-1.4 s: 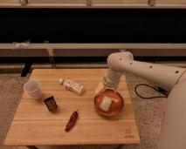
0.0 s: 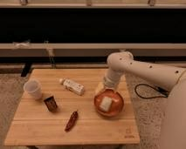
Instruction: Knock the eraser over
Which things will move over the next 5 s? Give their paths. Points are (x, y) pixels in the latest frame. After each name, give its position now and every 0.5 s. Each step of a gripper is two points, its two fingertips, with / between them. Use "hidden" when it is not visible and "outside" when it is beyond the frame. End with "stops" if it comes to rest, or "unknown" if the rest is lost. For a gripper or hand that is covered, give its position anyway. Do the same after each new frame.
robot's right gripper: (95, 95)/(113, 91) (95, 95)/(113, 92) (95, 95)/(113, 92) (85, 93)/(102, 87) (73, 93)/(89, 85) (62, 93)/(78, 83) (50, 97)/(66, 85) (43, 98)/(59, 86) (43, 98)/(59, 86) (50, 95)/(65, 84) (57, 99)/(72, 88)

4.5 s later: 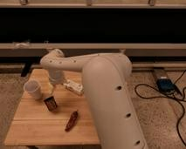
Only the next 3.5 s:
black rectangular eraser: (51, 104) (51, 104) (51, 104) (51, 104) (51, 104) (50, 105) (50, 106) (55, 112)
robot's right gripper: (50, 95)/(65, 84) (57, 99)/(72, 88) (59, 100)/(74, 89) (62, 94)/(76, 84) (54, 93)/(69, 82) (48, 98)/(63, 86) (47, 103)/(62, 89) (52, 102)/(66, 89)

